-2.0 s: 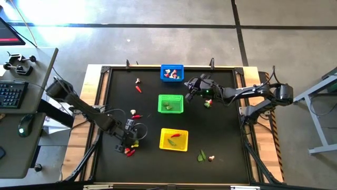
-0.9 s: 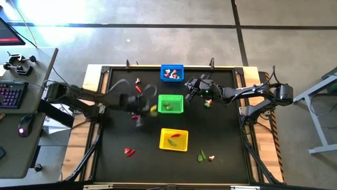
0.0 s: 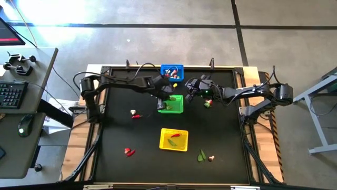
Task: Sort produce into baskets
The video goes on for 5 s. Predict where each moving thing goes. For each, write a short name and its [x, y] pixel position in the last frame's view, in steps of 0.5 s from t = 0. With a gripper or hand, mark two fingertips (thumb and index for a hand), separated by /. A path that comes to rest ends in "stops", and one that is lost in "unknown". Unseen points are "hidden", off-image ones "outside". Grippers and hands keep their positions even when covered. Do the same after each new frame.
brown-capped mushroom: [211, 158] [211, 158] [211, 158] [211, 158] [211, 158] [211, 158] hidden hidden hidden [190, 110] [184, 78]
left gripper: [173, 96]/[172, 100] [173, 98]/[172, 103] [174, 98]/[173, 104] [171, 99]/[171, 104] [172, 97]/[172, 102] [172, 95]/[172, 100] [172, 95]/[172, 100] [172, 94]/[172, 100] [169, 93]/[169, 98] [163, 90]/[163, 93] [161, 88]/[161, 90]
right gripper: [185, 84]/[185, 85] [186, 85]/[186, 87] [186, 94]/[186, 97] [199, 112]/[199, 117] [207, 132]/[207, 138] [212, 150]/[214, 157] [210, 154]/[212, 160] [209, 155]/[211, 159] [202, 141]/[204, 144] [191, 108]/[190, 112] [185, 76]/[184, 80]

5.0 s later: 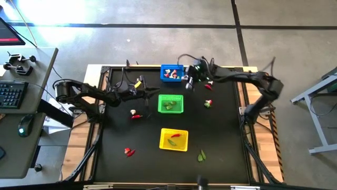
brown-capped mushroom: [184, 78] [173, 74] [172, 75] stops
right gripper: [185, 76]/[184, 80] [173, 73]/[174, 76] [171, 74]/[173, 77] [169, 75]/[172, 78] [168, 76]/[171, 79] [175, 74]/[178, 79] [200, 79]/[200, 85] [207, 82]/[206, 89] [208, 83]/[207, 89] stops

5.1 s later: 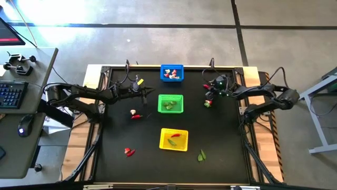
red chili pepper: [207, 87] [191, 90] [175, 100] [166, 117] [169, 125] [172, 132] [174, 138] stops
left gripper: [156, 88]/[156, 89] [156, 88]/[156, 89] [156, 88]/[156, 89] [156, 88]/[156, 89] [155, 89]/[155, 90] [154, 89]/[155, 91] [153, 89]/[154, 91] [148, 87]/[147, 92] [143, 85]/[141, 92] [140, 86]/[137, 92] [140, 87]/[137, 91]
right gripper: [209, 85]/[207, 89] [193, 90]/[193, 92] [176, 99]/[176, 101] [168, 115]/[169, 118] [171, 122]/[172, 125] [173, 129]/[175, 132] [176, 132]/[179, 135] [181, 119]/[182, 122] [185, 107]/[185, 108] [186, 103]/[186, 105] [187, 104]/[187, 105]

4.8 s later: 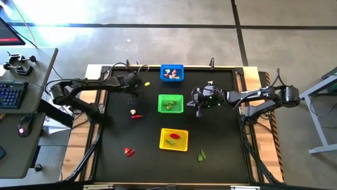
left gripper: [140, 86]/[136, 92] [140, 88]/[137, 91] [140, 87]/[138, 90] [144, 91]/[142, 94] [155, 106]/[153, 109] [169, 132]/[166, 135] [174, 140]/[172, 142] [164, 137]/[160, 141] [145, 140]/[141, 146] [130, 148]/[125, 154] [128, 149]/[125, 153]
right gripper: [186, 103]/[186, 105] [187, 104]/[187, 106] [187, 104]/[187, 106] [187, 102]/[187, 104] [185, 99]/[185, 100] [185, 95]/[185, 97] stops

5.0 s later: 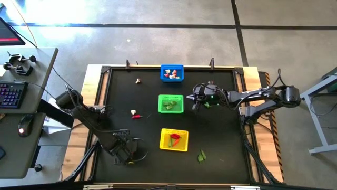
red-capped mushroom: hidden hidden hidden [163, 83] [167, 75] [168, 77] hidden [166, 77] stops
left gripper: [128, 149]/[125, 153] [132, 148]/[130, 151] [150, 115]/[148, 118] [162, 81]/[163, 84] [167, 74]/[167, 78] [168, 74]/[167, 78] [168, 74]/[168, 79] [166, 78]/[166, 83] [161, 90]/[162, 94] [158, 94]/[158, 96] [155, 94]/[155, 96]
right gripper: [186, 96]/[186, 98] [186, 97]/[186, 98] [186, 97]/[186, 98] [186, 96]/[186, 98] [186, 96]/[186, 97] [186, 96]/[186, 97] [186, 96]/[186, 98] [189, 97]/[189, 99] [201, 101]/[201, 106] [204, 102]/[204, 108] [206, 103]/[206, 107]
hand on the left: outside outside outside outside [143, 186]/[146, 178] [145, 186]/[147, 176] [147, 188]/[152, 180] outside outside outside outside

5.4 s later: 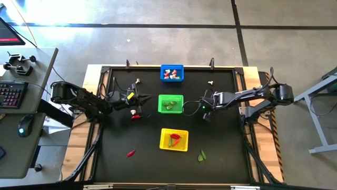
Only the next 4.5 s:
green broccoli floret: hidden [185, 107] [176, 105] [176, 106] [177, 108] stops
right gripper: [207, 103]/[207, 107] [185, 105]/[185, 109] [176, 102]/[176, 107] [176, 105]/[176, 109] [175, 107]/[176, 112] [175, 109]/[175, 115] [176, 117]/[177, 122] [184, 129]/[185, 134] [197, 145]/[200, 151] [200, 153]/[204, 158]

